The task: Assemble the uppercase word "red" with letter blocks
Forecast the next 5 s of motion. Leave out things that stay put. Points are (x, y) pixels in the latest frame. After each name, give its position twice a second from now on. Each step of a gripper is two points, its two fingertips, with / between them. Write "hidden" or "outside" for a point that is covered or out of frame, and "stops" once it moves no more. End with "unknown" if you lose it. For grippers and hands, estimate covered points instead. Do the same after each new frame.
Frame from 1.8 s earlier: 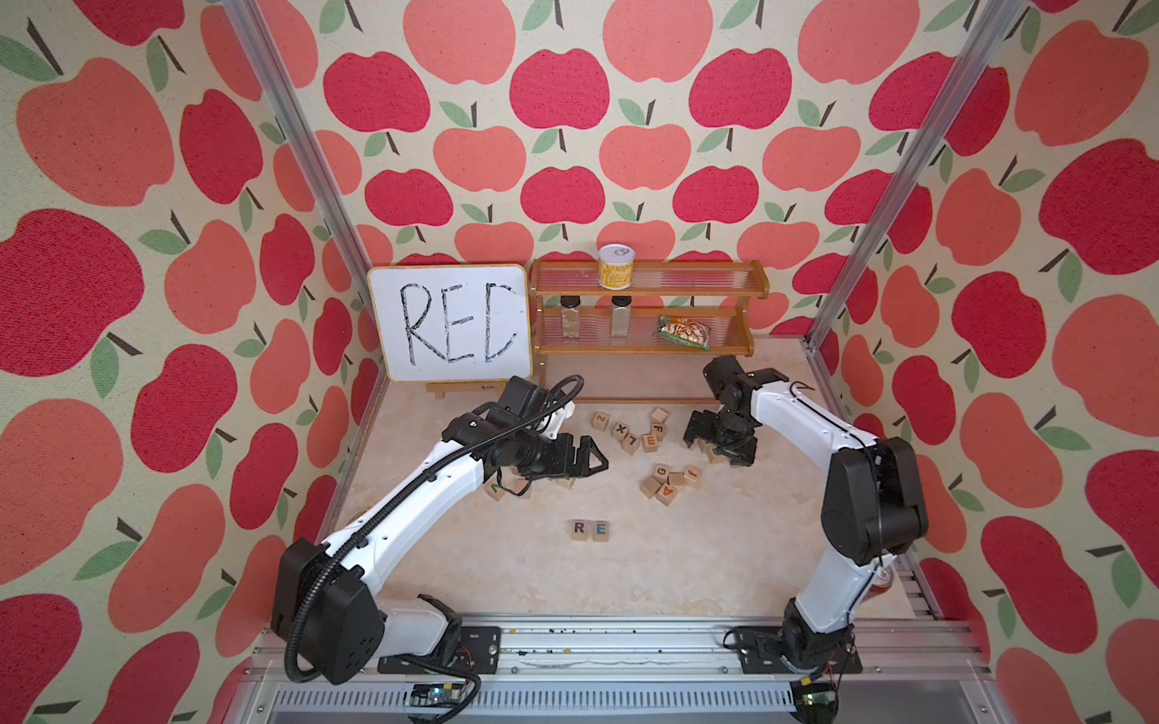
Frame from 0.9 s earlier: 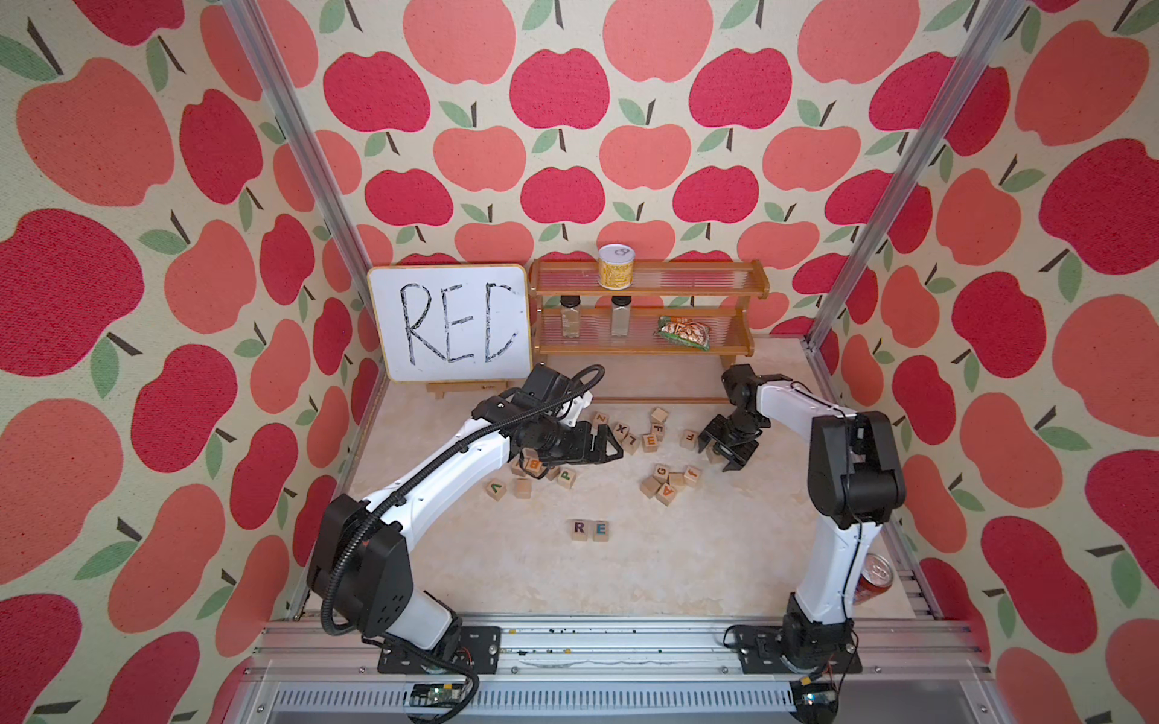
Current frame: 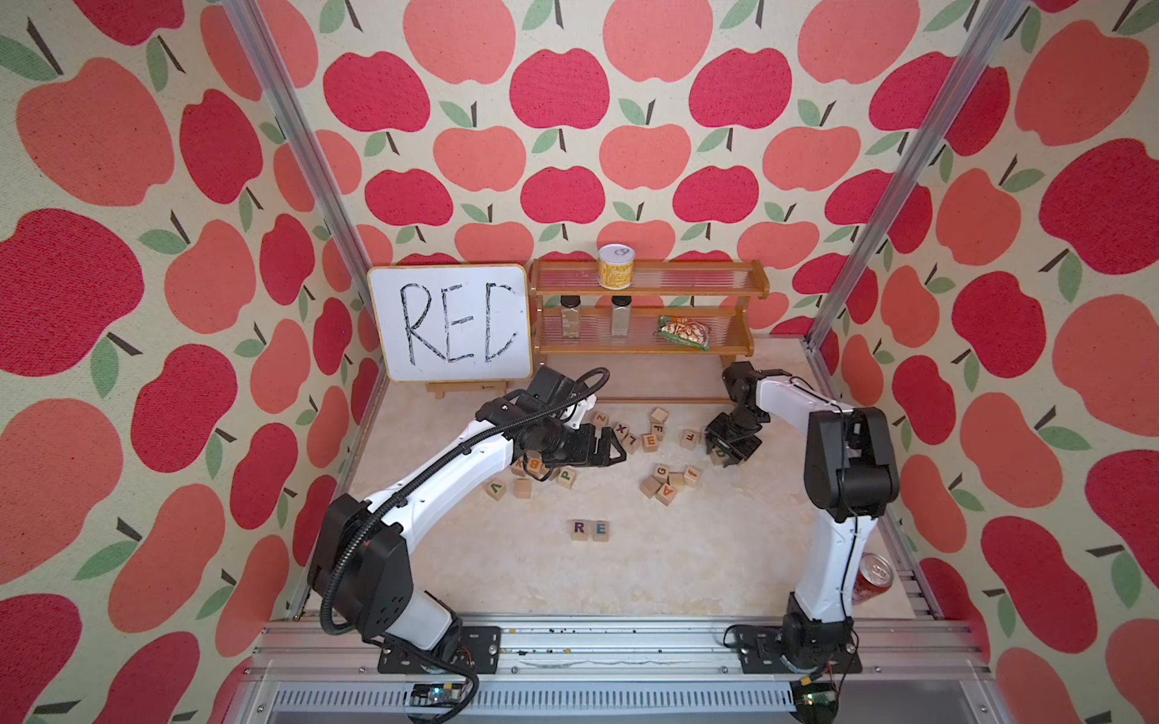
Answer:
wooden block with green D: (717, 456) (721, 460) (719, 465) (713, 467) (699, 476) (680, 487) (659, 499) (637, 515) (631, 524) stops
robot's left gripper: (583, 459)/(624, 457) (584, 461)/(624, 460) (580, 466)/(620, 465) (573, 473)/(613, 473) (566, 480)/(606, 481) (556, 490)/(596, 493) (544, 502)/(585, 506) (536, 512)/(577, 516) (528, 519)/(568, 523) stops
robot's right gripper: (710, 453)/(724, 465) (713, 458)/(728, 469) (707, 465)/(725, 471) (703, 471)/(721, 470) (690, 481)/(708, 477) (664, 494)/(681, 488) (645, 507)/(661, 500) (628, 525)/(644, 515) (622, 532)/(637, 523) (622, 543)/(639, 533) (618, 544)/(640, 532)

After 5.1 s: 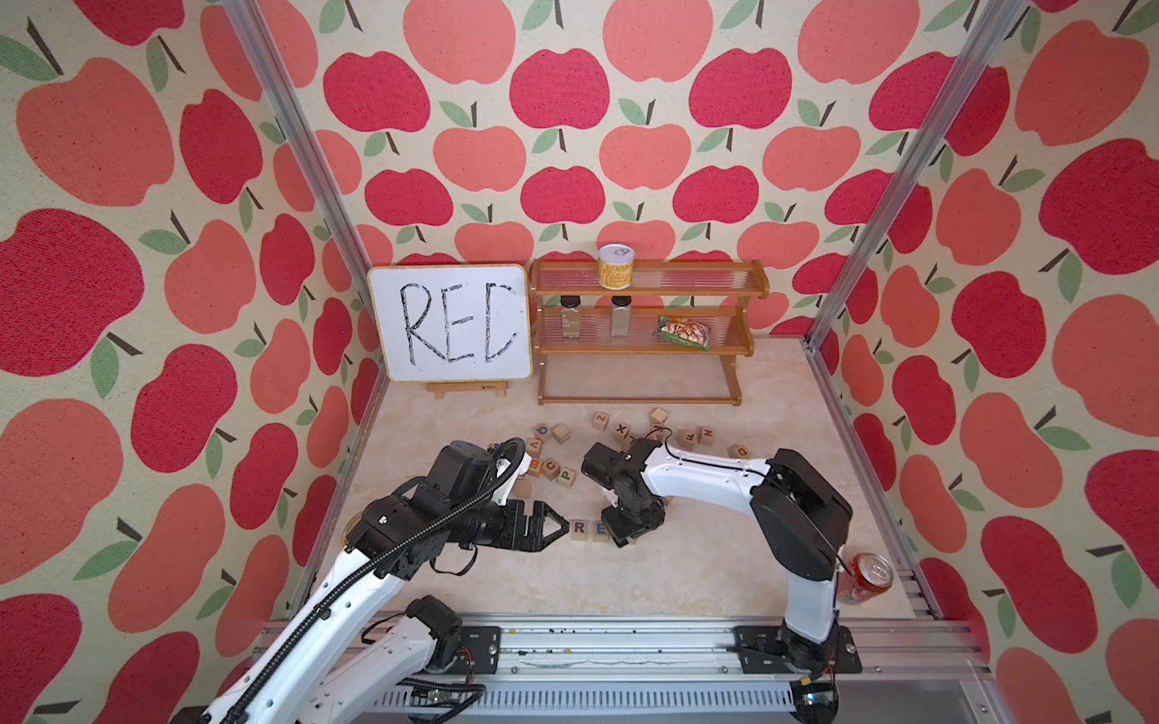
robot's left gripper: (525, 524)/(566, 528) (524, 525)/(565, 528) (524, 526)/(565, 529) (524, 526)/(565, 529) (524, 526)/(564, 528) (523, 526)/(564, 528) (523, 524)/(563, 526) (523, 520)/(564, 521) (515, 492)/(557, 490) (471, 456)/(518, 447) (439, 451)/(482, 434)
robot's right gripper: (618, 544)/(641, 532) (616, 540)/(641, 530) (617, 533)/(640, 532) (620, 534)/(639, 535) (620, 534)/(635, 535) (616, 531)/(631, 532) (614, 527)/(635, 527) (616, 510)/(641, 510) (617, 486)/(664, 485) (666, 460)/(711, 458) (712, 443)/(757, 441)

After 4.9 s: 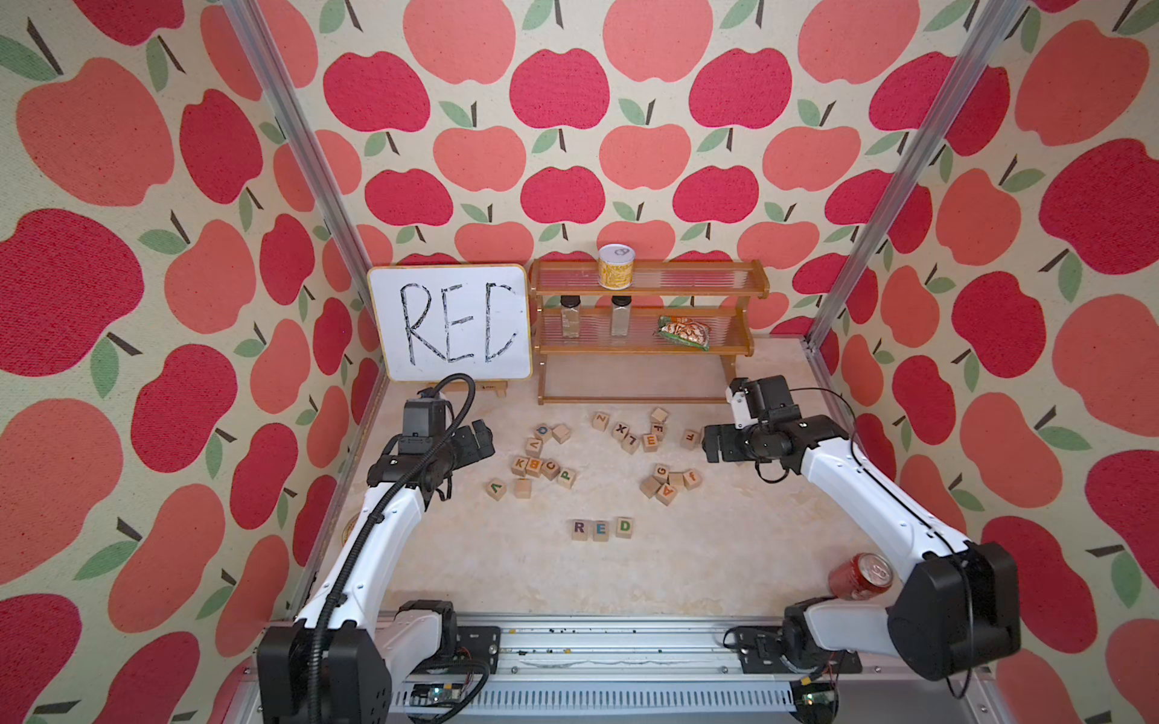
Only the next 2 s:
robot's left gripper: (445, 451)/(489, 434) (415, 452)/(458, 434) (408, 455)/(451, 439) (424, 438)/(466, 429) (434, 437)/(476, 432)
robot's right gripper: (703, 444)/(748, 442) (746, 435)/(792, 436) stops

